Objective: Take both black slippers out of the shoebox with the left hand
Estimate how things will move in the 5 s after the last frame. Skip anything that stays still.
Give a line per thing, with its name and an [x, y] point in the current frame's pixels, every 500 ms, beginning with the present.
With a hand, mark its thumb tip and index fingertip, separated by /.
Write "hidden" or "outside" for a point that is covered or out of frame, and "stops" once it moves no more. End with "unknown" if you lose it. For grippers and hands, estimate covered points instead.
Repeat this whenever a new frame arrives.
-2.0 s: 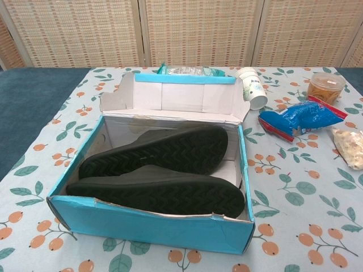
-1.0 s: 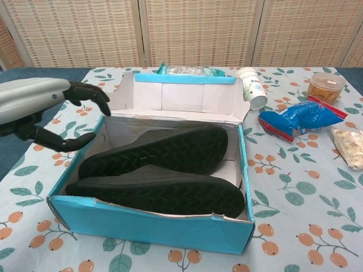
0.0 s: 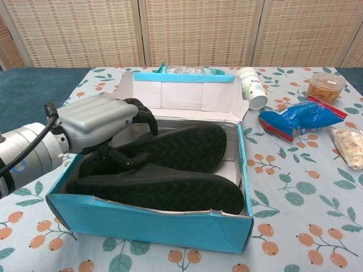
black slipper: [158, 151] [155, 153] [154, 156] [153, 146] [110, 90] [31, 40] [0, 62] [0, 133] [10, 141] [26, 162] [26, 162]
black slipper: [158, 192] [155, 194] [156, 197] [154, 193] [151, 176] [151, 177] [151, 177] [151, 177] [151, 177] [151, 177] [161, 176]
turquoise shoebox: [159, 167] [157, 169] [156, 168] [157, 166] [150, 152] [150, 152] [150, 152] [150, 152] [150, 152] [150, 152] [160, 152]
five-fingered robot hand: [149, 155]/[155, 135] [136, 162]/[139, 139] [130, 177]/[135, 151] [129, 164]/[136, 134] [107, 119]/[115, 85] outside outside outside outside outside [62, 152]/[91, 111]

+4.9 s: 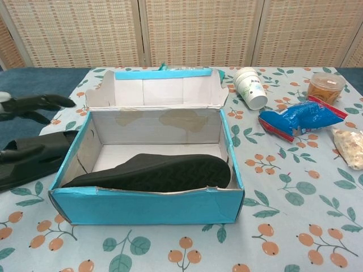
black slipper: [151, 177] [201, 172] [209, 173] [209, 173] [209, 173] [200, 181] [179, 153] [139, 70] [26, 65] [0, 97] [0, 110]
turquoise shoebox: [150, 152] [200, 150] [208, 150] [208, 150] [208, 150] [203, 158] [192, 159] [183, 163] stops
stack of white paper cups: [250, 88] [251, 87] [251, 87] [251, 87] [251, 87] [252, 87] [259, 87] stops
five-fingered robot hand: [44, 147]/[75, 105] [133, 173]/[153, 134] [163, 142]/[179, 102] [208, 164]/[220, 126] [215, 176]/[227, 139] [199, 191]/[209, 161] [178, 155]/[186, 127] [131, 75]/[140, 40] outside outside outside

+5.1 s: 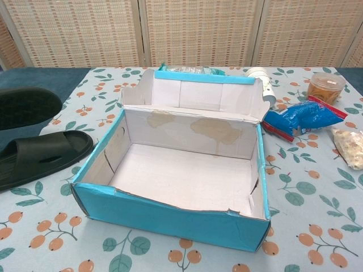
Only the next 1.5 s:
black slipper: [26, 162] [26, 162] [30, 165] [33, 168]
black slipper: [0, 112] [8, 110] [12, 127] [25, 134]
five-fingered robot hand: outside [0, 119]/[22, 88] [3, 143]/[30, 103] [10, 131]/[25, 90]

